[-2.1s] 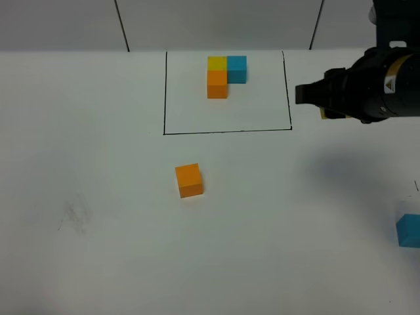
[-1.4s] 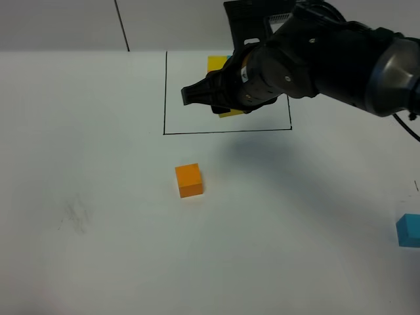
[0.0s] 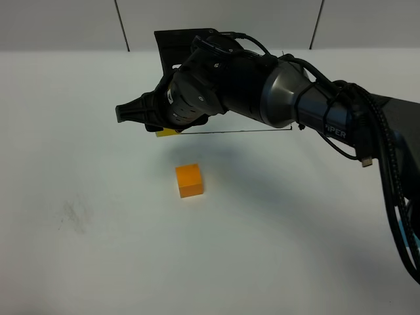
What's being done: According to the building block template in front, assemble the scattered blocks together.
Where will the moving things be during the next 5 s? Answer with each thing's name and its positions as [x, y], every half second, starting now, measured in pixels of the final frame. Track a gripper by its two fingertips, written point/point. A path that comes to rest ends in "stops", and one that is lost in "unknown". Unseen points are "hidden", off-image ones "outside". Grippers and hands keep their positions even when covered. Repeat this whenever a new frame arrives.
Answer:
yellow cube: [167, 121] [178, 135] [183, 142] [184, 145] [183, 150] [184, 155] [184, 160] [184, 162] [184, 162] [182, 161] [180, 161]
black robot gripper: [152, 127]/[180, 121] [162, 140]/[192, 134] [168, 147]/[198, 141] [168, 150]/[198, 144] [168, 156]/[198, 149] [168, 161]/[198, 154] [169, 167]/[199, 159] [169, 169]/[199, 161] [169, 169]/[198, 160] [167, 169]/[196, 159] [154, 176]/[207, 154]

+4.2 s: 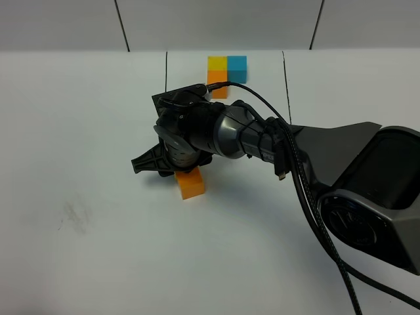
black robot gripper: [168, 169]/[198, 159] [165, 170]/[196, 158] [150, 176]/[214, 149] [168, 142]/[219, 121] [186, 108]/[224, 93] [220, 87]/[248, 76] [304, 106]/[330, 97] [398, 137]/[419, 133] [398, 169]/[419, 165] [398, 201]/[419, 198] [392, 216]/[419, 214]

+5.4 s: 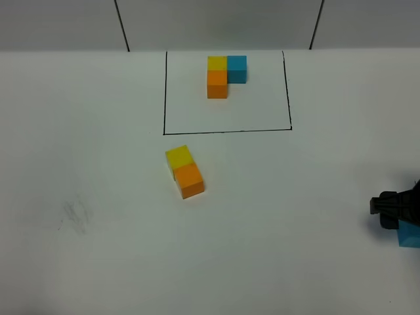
blue cube: [411, 230] [411, 230] [409, 228] [407, 226] [399, 217] [383, 204] [364, 191] [318, 170] [273, 149] [237, 140] [212, 143]
black robot gripper: [387, 224]/[419, 224] [383, 230]/[419, 229] [386, 229]/[419, 227] [389, 229]/[419, 225] [387, 222]/[411, 214] [378, 215]/[387, 197] [366, 206]/[362, 179] [323, 184]/[315, 159] [279, 162]/[267, 138] [245, 153]/[231, 130] [219, 155]/[206, 133]

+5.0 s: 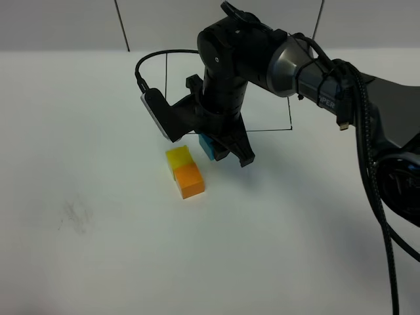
blue cube: [213, 144] [199, 137] [202, 142] [203, 145] [202, 144] [200, 146] [200, 150] [200, 152] stops
black robot gripper: [220, 156]/[207, 133] [204, 150]/[194, 126] [207, 155]/[197, 131] [208, 158]/[198, 134] [207, 156]/[196, 133] [206, 158]/[194, 135] [206, 163]/[194, 139] [206, 165]/[194, 141] [205, 164]/[193, 140] [205, 167]/[193, 144] [204, 167]/[192, 143]

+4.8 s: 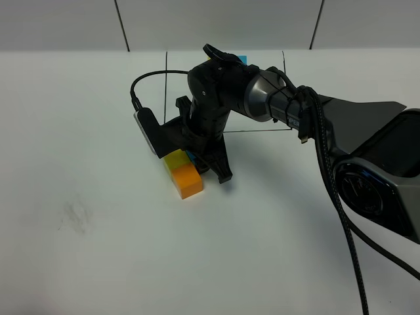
black robot gripper: [205, 167]/[193, 144] [203, 166]/[190, 143] [204, 168]/[189, 141] [205, 170]/[187, 138] [205, 171]/[186, 136] [206, 172]/[185, 134] [207, 155]/[185, 116] [207, 137]/[192, 107] [222, 123]/[217, 100] [292, 112]/[294, 92] [384, 138]/[392, 117]

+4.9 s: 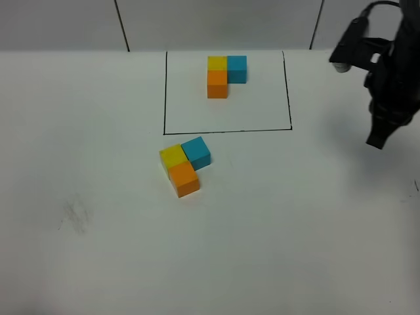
black robot gripper: [375, 126]/[385, 105] [419, 186]/[419, 165] outside outside outside outside outside outside outside outside outside

